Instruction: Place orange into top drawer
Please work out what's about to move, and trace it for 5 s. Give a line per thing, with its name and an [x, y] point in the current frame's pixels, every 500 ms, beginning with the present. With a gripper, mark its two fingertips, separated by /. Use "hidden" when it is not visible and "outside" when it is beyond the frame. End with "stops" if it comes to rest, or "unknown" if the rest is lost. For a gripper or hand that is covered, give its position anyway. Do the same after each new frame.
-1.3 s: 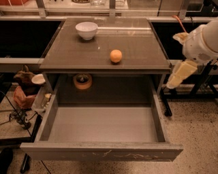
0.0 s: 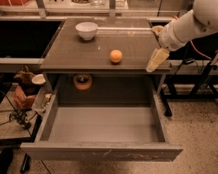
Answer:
orange: [116, 56] [116, 56] [116, 56] [116, 56] [116, 56] [115, 55] [114, 54] [114, 54] [113, 52] [113, 49] [114, 47]
robot gripper with yellow fingers: [149, 71]/[152, 29] [134, 67]/[134, 28] [123, 66]/[121, 31] [119, 65]/[114, 31] [118, 63]/[109, 29] [115, 60]/[108, 35] [116, 62]/[109, 34] [116, 63]/[108, 34] [113, 59]/[108, 41] [111, 55]/[108, 44] [112, 53]/[109, 41]

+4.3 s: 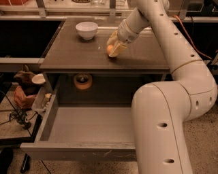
orange: [112, 50] [113, 48] [114, 45] [112, 50] [110, 55] [110, 64] [108, 82] [106, 89] [106, 92] [107, 105] [107, 109]
robot gripper with yellow fingers: [111, 56]/[108, 45] [112, 54]/[109, 42] [113, 52]/[109, 39] [111, 57]/[107, 44] [109, 62]/[104, 49] [109, 72]/[105, 57] [106, 90]/[102, 74] [104, 98]/[100, 83] [104, 101]/[100, 85] [104, 113]/[102, 97] [103, 116]/[102, 101]

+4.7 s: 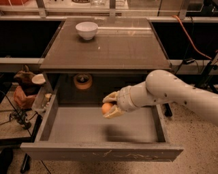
orange: [108, 109] [106, 109] [105, 109] [103, 109] [102, 109] [101, 109] [100, 109] stops
robot gripper with yellow fingers: [105, 117]/[103, 101] [103, 116]/[102, 101] [100, 116]/[101, 101] [99, 116]/[99, 101] [98, 116]/[98, 102] [96, 116]/[97, 102] [96, 116]/[96, 102] [96, 116]/[96, 101] [95, 115]/[97, 98] [100, 128]/[102, 88] [102, 128]/[105, 88]

